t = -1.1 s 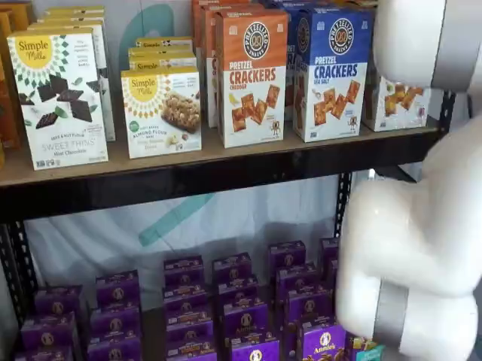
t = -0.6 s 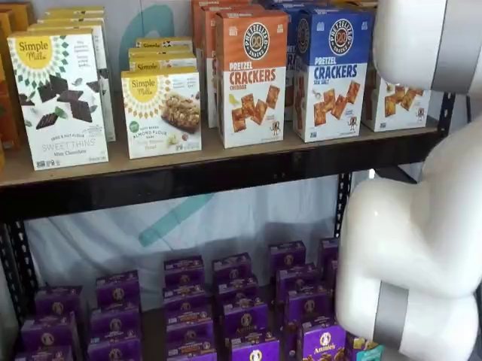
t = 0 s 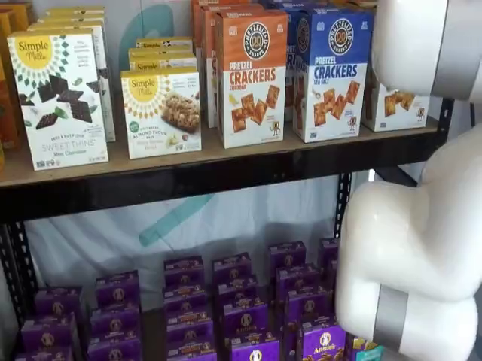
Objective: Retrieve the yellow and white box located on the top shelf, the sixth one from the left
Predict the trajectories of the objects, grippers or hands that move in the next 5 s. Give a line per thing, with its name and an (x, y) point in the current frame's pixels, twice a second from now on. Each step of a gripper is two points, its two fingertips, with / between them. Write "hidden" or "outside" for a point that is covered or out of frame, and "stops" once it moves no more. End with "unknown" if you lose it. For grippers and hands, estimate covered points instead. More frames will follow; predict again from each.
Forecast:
robot gripper: (386, 59)/(461, 56) (383, 51)/(457, 48) (382, 46)/(453, 43) (381, 42)/(451, 39) (381, 41)/(448, 38) (381, 41)/(442, 38) stops

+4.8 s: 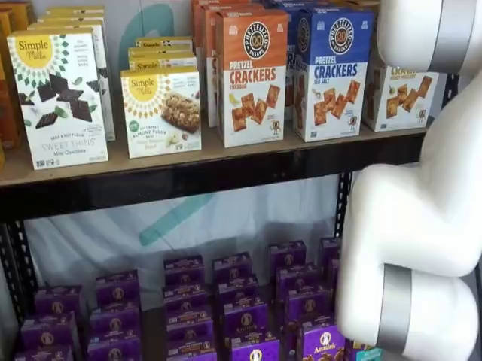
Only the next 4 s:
yellow and white pretzel cracker box: (404, 67) (406, 65) (410, 63) (413, 62) (420, 66) (429, 78) (421, 94) (410, 105) (403, 112)
robot gripper: (383, 41)/(438, 38) (385, 39)/(439, 36) (389, 37)/(443, 34) (392, 37)/(447, 34) (398, 40)/(455, 37) (407, 50)/(465, 47) (398, 64)/(459, 61) (386, 74)/(450, 71) (380, 80)/(444, 77)

